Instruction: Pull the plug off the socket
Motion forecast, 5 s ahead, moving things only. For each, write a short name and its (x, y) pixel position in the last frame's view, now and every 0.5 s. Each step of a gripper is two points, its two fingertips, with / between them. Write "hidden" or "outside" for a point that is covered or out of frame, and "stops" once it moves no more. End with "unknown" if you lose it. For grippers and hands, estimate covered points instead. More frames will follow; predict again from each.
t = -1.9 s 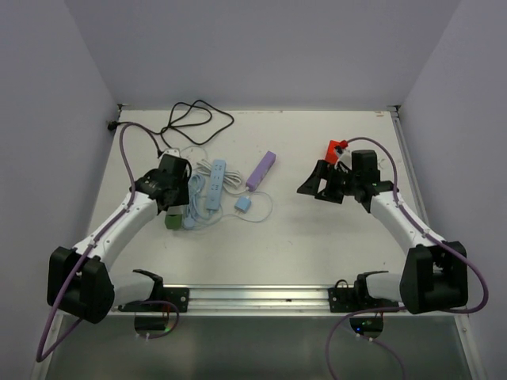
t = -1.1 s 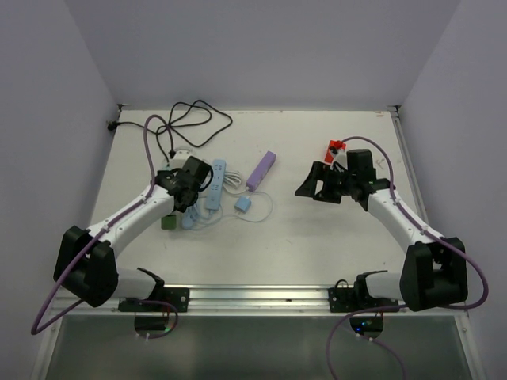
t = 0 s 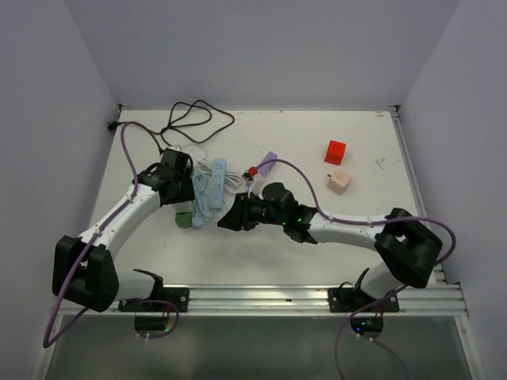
small blue charger: hidden hidden (243, 203) (243, 203) (243, 203) (245, 203) (251, 201) (254, 199) stops
robot's right gripper: (218, 223)/(223, 222) (183, 222)/(185, 222) (179, 215)/(181, 215) (178, 213)/(181, 213) (178, 215)/(182, 216) (183, 217)/(189, 218) (189, 221)/(198, 221) (193, 231)/(207, 230) (187, 227)/(199, 228) (184, 216)/(193, 220) (186, 216)/(192, 219)

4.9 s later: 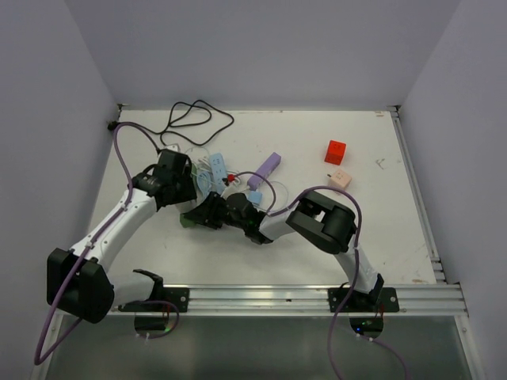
robot's left gripper: (175, 198)/(192, 195) (174, 197)/(191, 194) (175, 194)/(192, 194) (172, 189)/(178, 188) (168, 199)/(191, 196) (172, 209)/(194, 205) (174, 209)/(194, 205) (176, 207)/(194, 203) (177, 208)/(194, 203) (177, 211)/(194, 206) (174, 210)/(191, 206)
robot's right gripper: (186, 216)/(192, 218) (186, 216)/(193, 219) (187, 215)/(194, 218) (190, 218)/(196, 220) (190, 218)/(195, 221) (191, 218)/(196, 221) (191, 217)/(196, 220) (188, 216)/(196, 220) (189, 217)/(198, 220) (195, 222)/(200, 224) (192, 222)/(197, 224)

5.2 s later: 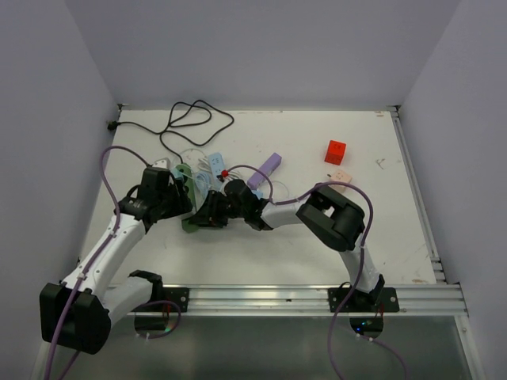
white plug adapter: (182, 209) (182, 209) (183, 207) (185, 204) (180, 204) (174, 201) hidden hidden hidden hidden hidden
robot's left gripper: (173, 210)/(190, 205) (173, 210)/(189, 205) (173, 209)/(189, 204) (175, 203)/(192, 200) (169, 206)/(185, 200) (163, 197)/(180, 192) (164, 187)/(182, 184) (170, 175)/(188, 172) (222, 177)/(238, 180) (251, 197)/(266, 202) (247, 196)/(264, 201)
robot's right gripper: (192, 222)/(197, 224) (193, 222)/(197, 224) (194, 221)/(199, 222) (193, 217)/(199, 219) (193, 218)/(198, 220) (202, 221)/(208, 222) (195, 217)/(210, 220) (209, 218)/(228, 219) (282, 203)/(303, 207) (296, 210)/(318, 216) (292, 209)/(313, 214)

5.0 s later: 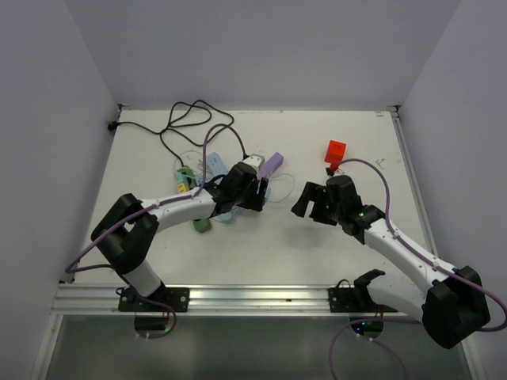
green power strip: (194, 199) (194, 199) (194, 199) (194, 200) (191, 200) (189, 199) (193, 191) stops
teal plug adapter: hidden hidden (188, 202) hidden hidden hidden (200, 191) (200, 187) (203, 189) stops
yellow plug adapter: (183, 189) (183, 189) (183, 189) hidden hidden hidden (195, 178) (194, 175) (196, 178) stops
light teal charger with cable: (180, 177) (180, 177) (180, 177) (180, 177) hidden hidden (190, 167) (188, 164) (189, 168) (192, 168) (193, 166)
robot's left gripper: (246, 196)/(264, 202) (238, 188)/(263, 195) (156, 154)/(189, 148) (114, 186)/(146, 169) (103, 191)/(133, 171) (105, 191)/(135, 171) (149, 179)/(180, 171) (171, 205)/(199, 198) (183, 216)/(209, 209) (195, 211)/(202, 208) (193, 211)/(201, 208)
robot's right gripper: (292, 209)/(313, 214) (291, 210)/(312, 214) (248, 210)/(269, 202) (183, 203)/(198, 195) (180, 205)/(192, 199) (186, 201)/(193, 198) (196, 193)/(202, 192) (193, 187)/(198, 187) (195, 190)/(200, 190) stops

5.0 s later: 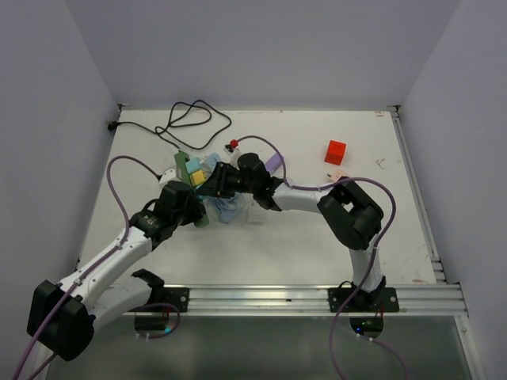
green power strip: (191, 189) (191, 188) (188, 190) (175, 202) (175, 198) (173, 196) (171, 194) (173, 195) (174, 198) (175, 199) (179, 201)
teal plug adapter: (203, 191) (203, 191) (204, 190) (219, 186) (242, 200) (237, 216) (233, 231) (231, 238) stops
yellow plug adapter: (198, 177) (198, 178) (195, 180) (182, 189) (184, 186) (184, 184) (184, 182) (186, 187) (187, 189) stops
light teal charger with cable: (193, 165) (194, 165) (191, 168) (179, 179) (182, 177) (183, 176) (185, 174) (187, 178) stops
robot's left gripper: (193, 211)/(201, 208) (193, 213)/(201, 209) (192, 212)/(200, 209) (175, 217)/(182, 213) (174, 211)/(181, 207) (169, 202)/(177, 199) (166, 199)/(174, 196) (166, 204)/(175, 200) (167, 204)/(175, 200) (169, 207)/(177, 203) (173, 208)/(190, 202)
robot's right gripper: (197, 192)/(201, 192) (197, 194)/(203, 194) (200, 192)/(205, 192) (213, 183)/(218, 184) (242, 199)/(248, 199) (237, 204)/(252, 204) (226, 187)/(238, 189) (186, 180)/(199, 189) (182, 181)/(193, 191) (185, 184)/(189, 189) (185, 185)/(190, 189)

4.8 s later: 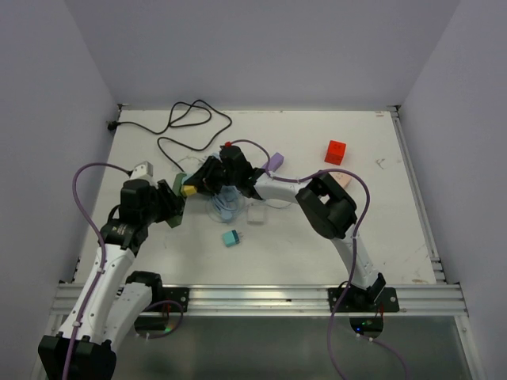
green power strip: (177, 200) (182, 203) (181, 198) (186, 202) (189, 200) (191, 199) (197, 196) (177, 203) (174, 201) (178, 197) (180, 195)
yellow plug adapter: (189, 190) (192, 192) (190, 187) (196, 192) (199, 190) (201, 190) (206, 189) (223, 183) (242, 198) (241, 220) (238, 225)
light teal charger with cable: (189, 180) (189, 180) (186, 174) (195, 177) (198, 175) (199, 174) (206, 172) (184, 180) (180, 178) (185, 173) (189, 172)
robot's left gripper: (169, 206)/(182, 202) (177, 210)/(194, 204) (182, 213)/(196, 207) (190, 215)/(198, 212) (192, 213)/(199, 210) (193, 212)/(200, 209) (197, 210)/(205, 208) (176, 219)/(184, 215) (177, 213)/(185, 210) (181, 210)/(189, 208) (184, 208)/(192, 206)
robot's right gripper: (185, 184)/(189, 189) (186, 186)/(191, 190) (184, 181)/(189, 184) (191, 186)/(196, 188) (195, 184)/(201, 185) (197, 183)/(203, 184) (203, 182)/(209, 182) (221, 171)/(226, 171) (244, 194)/(249, 194) (236, 197)/(250, 197) (215, 179)/(230, 181)

